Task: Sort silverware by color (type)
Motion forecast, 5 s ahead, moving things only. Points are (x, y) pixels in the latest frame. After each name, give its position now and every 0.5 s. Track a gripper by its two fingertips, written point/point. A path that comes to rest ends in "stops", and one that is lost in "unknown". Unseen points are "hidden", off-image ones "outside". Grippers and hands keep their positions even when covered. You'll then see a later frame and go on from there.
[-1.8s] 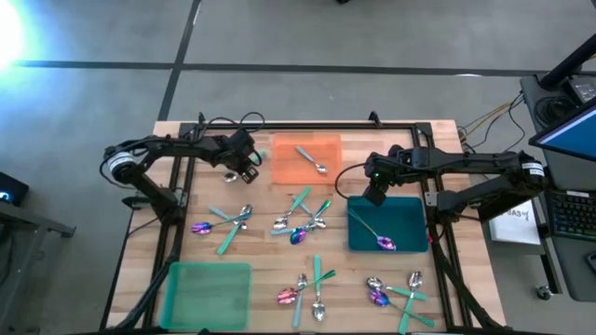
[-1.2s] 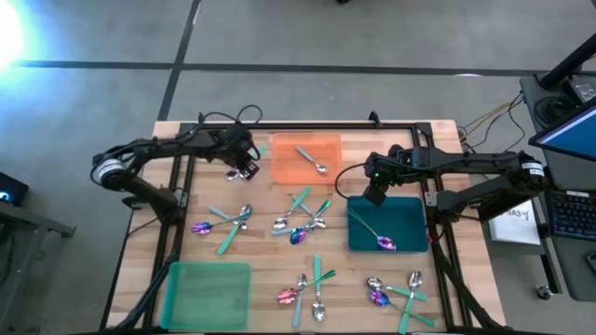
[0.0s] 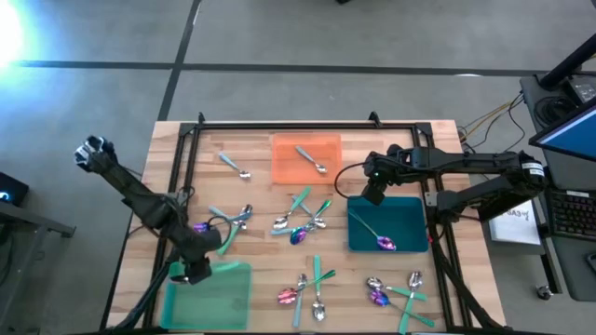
green-handled spoon: (206, 273) (205, 287) (213, 294) stops
robot's left gripper: (207, 274)/(207, 276) (206, 287)/(207, 290) (207, 285)/(208, 292) (235, 222)/(238, 228) (241, 175)/(241, 182) (242, 167)/(242, 174) (238, 164)/(238, 172) (237, 161)/(237, 170) (237, 163)/(238, 167) (239, 167)/(239, 167) (244, 164)/(244, 164)

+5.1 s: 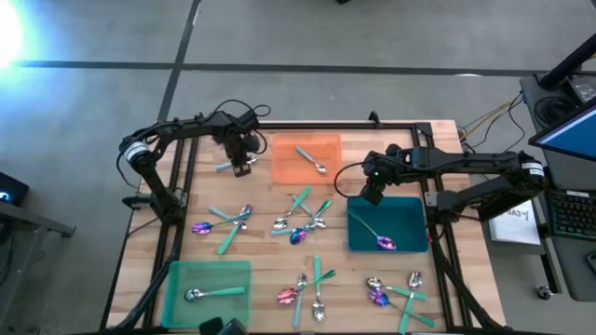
small blue-handled spoon: (237, 163) (237, 164) (236, 165) (239, 155) (275, 143) (294, 149) hidden hidden (301, 176) stops
robot's left gripper: (242, 165)/(242, 165) (229, 162)/(232, 167) (230, 166)/(231, 168) (233, 157)/(234, 158) (274, 146)/(274, 147) (292, 155)/(293, 156) (293, 154)/(295, 158) (266, 181)/(269, 185) (229, 219)/(231, 223) (219, 222)/(222, 227) (219, 221)/(221, 225)

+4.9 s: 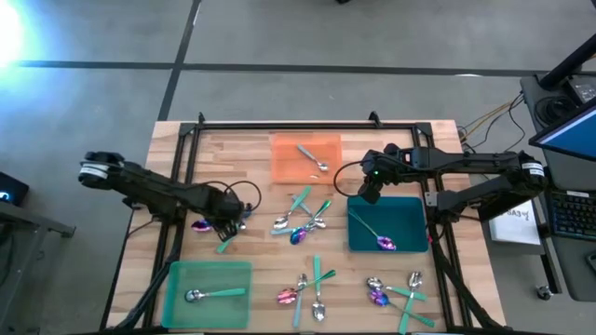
iridescent purple spoon: (220, 221) (220, 223) (251, 207) (283, 192) (294, 183) (296, 182) (302, 182) (305, 183) stops
robot's left gripper: (219, 220)/(222, 224) (221, 224)/(221, 224) (252, 207)/(252, 207) (289, 187)/(289, 187) (297, 183)/(297, 183) (298, 178)/(298, 178) (306, 180)/(306, 180) stops
robot's right gripper: (364, 177)/(369, 170) (364, 177)/(369, 170) (363, 177)/(367, 170) (344, 174)/(349, 167) (311, 182)/(314, 176) (301, 179)/(305, 171) (297, 174)/(300, 167) (300, 169)/(301, 169) (302, 171)/(302, 171) (302, 170)/(302, 170) (311, 165)/(311, 165)

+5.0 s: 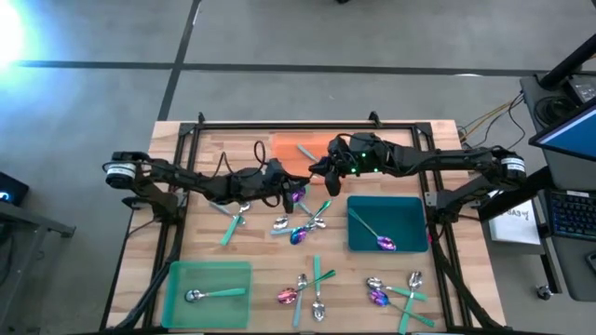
iridescent purple spoon: (307, 182) (307, 183) (340, 173) (382, 200) (393, 218) (397, 228) (389, 232) stops
green-handled spoon: (237, 221) (237, 221) (237, 221) (237, 221) (237, 221) (237, 221) (237, 221) (237, 221) (237, 221) (241, 221) (239, 248)
robot's left gripper: (309, 182)/(309, 182) (310, 183)/(311, 186) (307, 185)/(309, 194) (294, 187)/(296, 195) (275, 188)/(277, 196) (247, 204)/(250, 211) (226, 220)/(231, 226) (227, 223)/(233, 229) (228, 224)/(233, 230) (228, 225)/(229, 227) (241, 250)/(241, 252)
robot's right gripper: (311, 165)/(311, 165) (310, 166)/(310, 166) (331, 163)/(331, 163) (377, 199)/(377, 199) (386, 212)/(389, 207) (400, 220)/(403, 215) (381, 219)/(382, 216) (372, 218)/(374, 213) stops

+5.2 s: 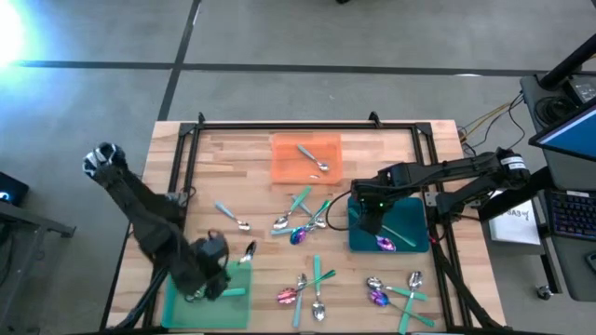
green-handled spoon: (237, 267) (226, 290) (220, 297) (216, 292) stops
small blue-handled spoon: (233, 216) (233, 216) (233, 216) (233, 216) (233, 216) (233, 217) (233, 220) (240, 219) (273, 206) (307, 192) (318, 186)
robot's left gripper: (228, 277)/(229, 279) (203, 291)/(207, 297) (208, 254)/(213, 264) (231, 215)/(231, 225) (233, 210)/(233, 218) (232, 214)/(232, 222) (233, 219)/(233, 225) (246, 219)/(246, 220) (291, 203)/(291, 203) (315, 188)/(315, 188) (324, 180)/(324, 180)
robot's right gripper: (368, 215)/(370, 212) (362, 216)/(364, 212) (361, 215)/(362, 211) (361, 214)/(362, 210) (360, 211)/(362, 207) (360, 211)/(362, 207) (360, 210)/(361, 206) (361, 210)/(362, 206) (345, 207)/(346, 202) (317, 200)/(318, 195) (319, 196)/(320, 191)

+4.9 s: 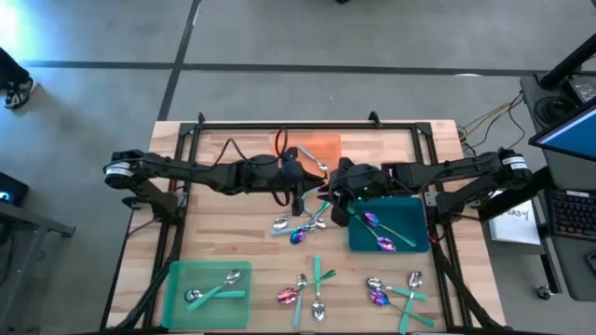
small blue-handled spoon: (318, 186) (322, 184) (324, 180) (328, 173) (330, 162) (325, 136) (319, 145) (315, 154) stops
robot's left gripper: (324, 180)/(324, 181) (324, 179)/(324, 179) (327, 176)/(327, 176) (327, 176)/(327, 177) (323, 167)/(325, 175) (310, 177)/(312, 185) (301, 186)/(303, 193) (293, 189)/(296, 196) (292, 198)/(296, 204) (291, 202)/(295, 207) (291, 204)/(292, 205)
robot's right gripper: (318, 196)/(319, 191) (321, 189)/(322, 185) (316, 183)/(318, 179) (317, 182)/(318, 179) (325, 163)/(326, 160) (328, 141)/(329, 139) (321, 156)/(324, 152) (332, 168)/(336, 160) (346, 187)/(349, 179) stops

